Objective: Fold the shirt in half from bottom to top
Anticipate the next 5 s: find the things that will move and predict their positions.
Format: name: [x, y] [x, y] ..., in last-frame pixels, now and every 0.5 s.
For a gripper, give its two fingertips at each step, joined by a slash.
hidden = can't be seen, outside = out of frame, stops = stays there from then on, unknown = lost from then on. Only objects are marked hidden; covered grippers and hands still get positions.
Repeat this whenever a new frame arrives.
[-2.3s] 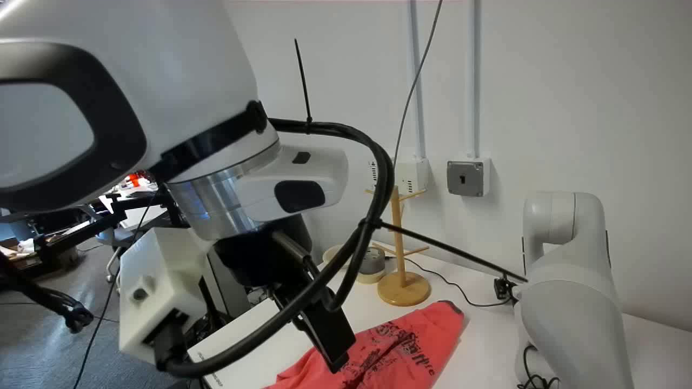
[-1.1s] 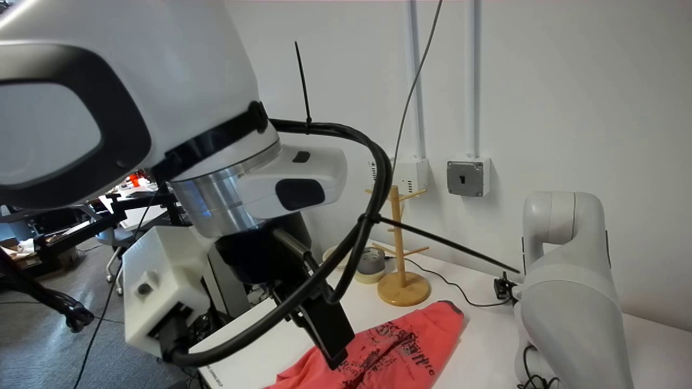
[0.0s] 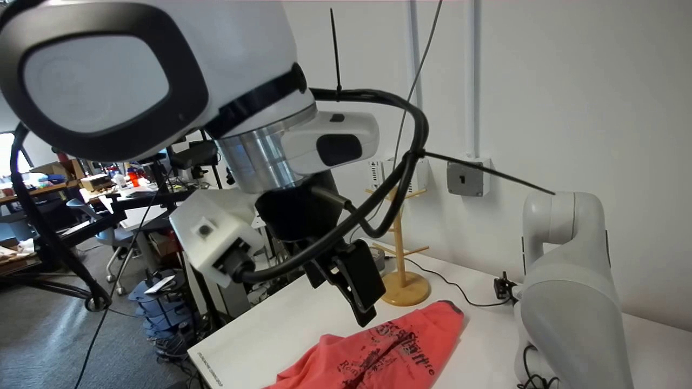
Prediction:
gripper: [367, 320]/[322, 287] [311, 357]/[280, 325] [274, 384]/[252, 349] [278, 368]/[259, 339] [276, 365]/[256, 339] [277, 373]/[259, 346] outside/[268, 365] outside/[274, 381] outside outside outside

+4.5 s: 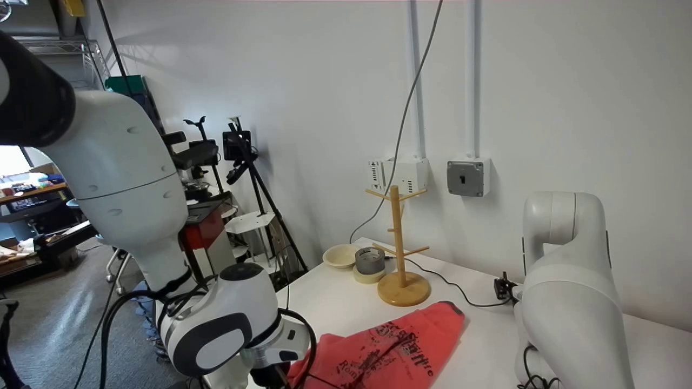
red printed shirt: [378, 360] [378, 360] [377, 360] [373, 357] [367, 350] [373, 344] [382, 338] [384, 343] [385, 350] stops
gripper: outside outside outside [282, 373]/[280, 369] [303, 317]/[300, 315] [336, 279]/[333, 278] [375, 257]/[372, 257] [384, 269]/[380, 268] [391, 269]/[380, 266] [391, 271]/[371, 264] [351, 323]/[336, 305]

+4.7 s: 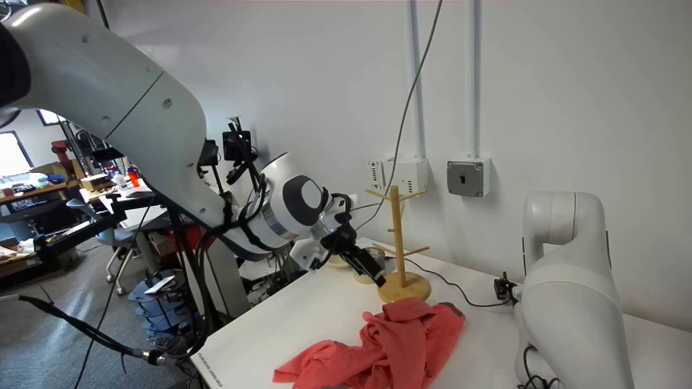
gripper: [381, 284]/[363, 274] [337, 334]/[324, 313] [301, 354]/[291, 325] [280, 364]/[270, 334] [287, 361]/[275, 334] [289, 376]/[275, 349] [303, 382]/[286, 358] outside/[294, 368] [313, 383]/[307, 375] outside/[295, 387] [287, 364]/[285, 361]

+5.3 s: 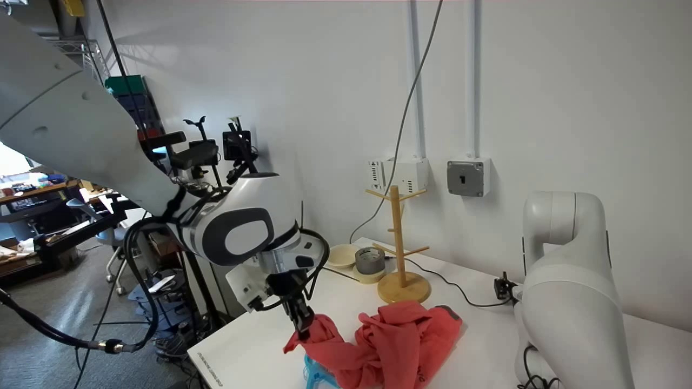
red printed shirt: [385, 346] [398, 340] [400, 340] stops
gripper: [305, 337]/[303, 335] [345, 301]/[343, 299] [378, 282]/[376, 281] [384, 286]/[369, 279] [377, 296]/[359, 283] [356, 311]/[341, 295] [348, 292]/[332, 278] [346, 285]/[328, 272] [333, 287]/[314, 272] stops

